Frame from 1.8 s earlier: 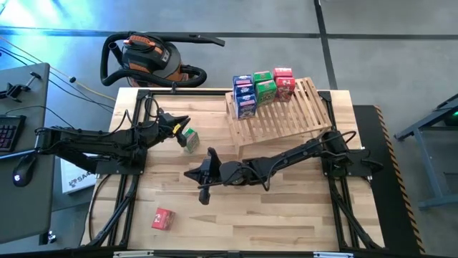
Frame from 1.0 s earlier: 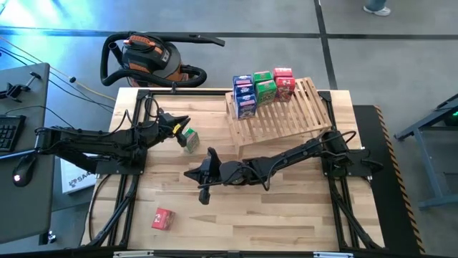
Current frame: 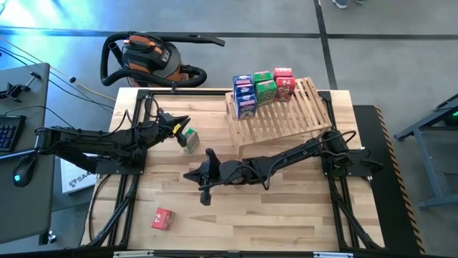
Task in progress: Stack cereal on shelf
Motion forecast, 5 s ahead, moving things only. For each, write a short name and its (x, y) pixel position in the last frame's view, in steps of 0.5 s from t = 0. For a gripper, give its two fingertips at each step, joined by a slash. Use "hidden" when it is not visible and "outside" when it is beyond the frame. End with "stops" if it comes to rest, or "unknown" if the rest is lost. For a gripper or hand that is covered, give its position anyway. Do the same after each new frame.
robot's left gripper: (189, 117)/(190, 118) (189, 117)/(190, 118) (189, 117)/(190, 118) (189, 117)/(190, 118) (189, 117)/(190, 118) (191, 116)/(192, 118) (192, 113)/(193, 114) (199, 133)/(199, 133) (191, 133)/(194, 140) (181, 133)/(187, 141) (182, 136)/(188, 144)
robot's right gripper: (184, 176)/(184, 176) (185, 175)/(185, 175) (183, 171)/(183, 171) (182, 179)/(182, 179) (192, 197)/(187, 184) (202, 198)/(199, 192) (213, 199)/(213, 199) (225, 193)/(225, 193) (230, 200)/(230, 200) stops

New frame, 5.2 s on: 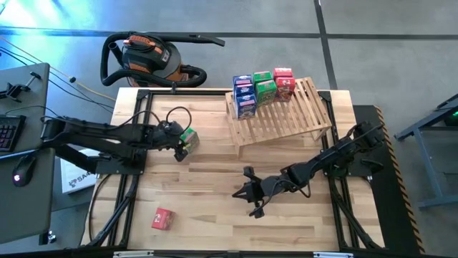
green cereal box: (190, 140) (194, 144) (213, 158) (219, 163) (226, 168) (228, 171) (233, 164) (265, 126) (272, 112) (271, 110) (276, 108)
robot's left gripper: (182, 135)/(188, 144) (189, 140)/(192, 145) (207, 154)/(207, 160) (223, 165)/(222, 172) (225, 165)/(224, 172) (225, 165)/(225, 174) (217, 163)/(216, 176) (210, 163)/(209, 174) (211, 160)/(210, 171) (213, 154)/(213, 163) (214, 153)/(214, 159)
robot's right gripper: (233, 197)/(233, 197) (241, 190)/(241, 190) (238, 177)/(238, 165) (234, 175)/(233, 160) (231, 175)/(230, 161) (230, 174)/(229, 165) (233, 170)/(232, 161) (270, 129)/(271, 120) (274, 116)/(275, 108) (272, 112)/(274, 104) (273, 108)/(277, 98)

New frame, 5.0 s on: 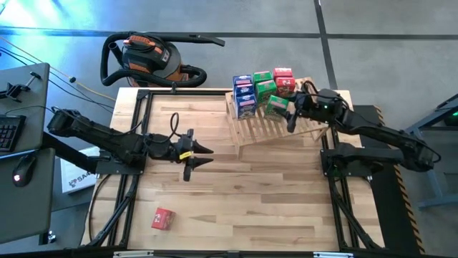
green cereal box: (276, 108) (276, 108) (275, 107) (270, 105) stops
robot's left gripper: (214, 153)/(214, 159) (213, 154)/(213, 160) (214, 154)/(214, 157) (214, 154)/(214, 157) (214, 155)/(214, 157) (217, 158)/(217, 160) (205, 167)/(206, 172) (175, 192)/(181, 201) (153, 219)/(167, 224) stops
robot's right gripper: (273, 108)/(277, 98) (286, 110)/(289, 99) (285, 113)/(285, 113) (278, 109)/(278, 108) (276, 106)/(276, 105) (281, 107)/(281, 106) (278, 131)/(278, 131) (278, 141)/(278, 141) (276, 144)/(276, 144) stops

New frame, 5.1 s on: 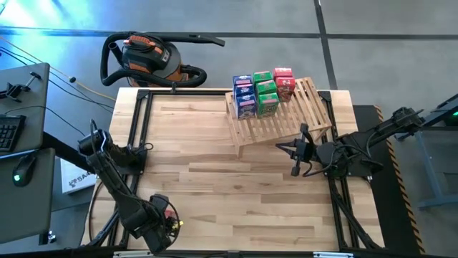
red cereal box: (165, 219) (198, 200) (231, 182) (237, 179) (236, 180) (235, 181) (235, 181) (235, 181) (235, 182) (236, 183) (256, 162)
robot's left gripper: (154, 220)/(168, 225) (174, 205)/(181, 210) (223, 178)/(226, 186) (232, 173)/(233, 181) (234, 172)/(235, 183) (225, 170)/(226, 182) (216, 175)/(216, 180) (218, 177)/(218, 181) (217, 177)/(217, 181) (218, 176)/(218, 180) (219, 173)/(219, 177)
robot's right gripper: (276, 145)/(276, 145) (275, 146)/(275, 146) (274, 151)/(274, 151) (275, 159)/(275, 157) (270, 164)/(271, 159) (263, 176)/(263, 163) (246, 189)/(247, 175) (234, 186)/(236, 172) (234, 186)/(237, 174) (236, 188)/(237, 181) (256, 168)/(256, 160)

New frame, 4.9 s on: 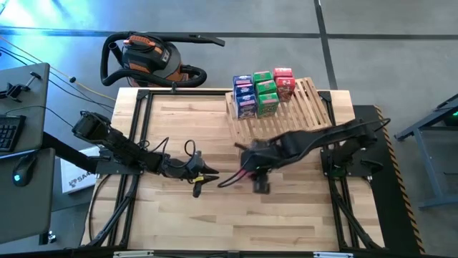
red cereal box: (250, 171) (281, 126) (293, 105) (289, 100) (290, 100) (290, 101) (288, 100) stops
robot's left gripper: (219, 174)/(219, 178) (219, 171)/(220, 175) (221, 166)/(221, 170) (222, 165)/(222, 169) (222, 166)/(222, 170) (223, 165)/(223, 168) (223, 165)/(223, 168) (223, 162)/(223, 166) (222, 153)/(222, 155) (218, 146)/(218, 146) (206, 140)/(206, 140)
robot's right gripper: (247, 178)/(247, 170) (281, 133)/(281, 125) (294, 112)/(295, 104) (289, 105)/(290, 97) (288, 98)/(290, 87) (305, 99)/(308, 94) (301, 100)/(302, 98) (296, 97)/(297, 95) (290, 106)/(290, 106) (281, 129)/(281, 129) (287, 138)/(287, 138)

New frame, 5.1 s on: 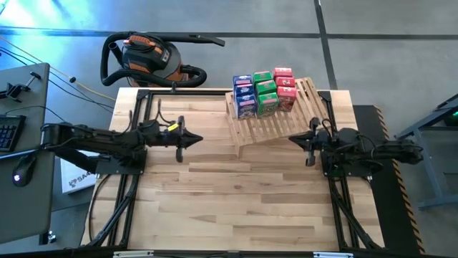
robot's left gripper: (204, 139)/(204, 139) (191, 131)/(191, 131) (182, 125)/(182, 126) stops

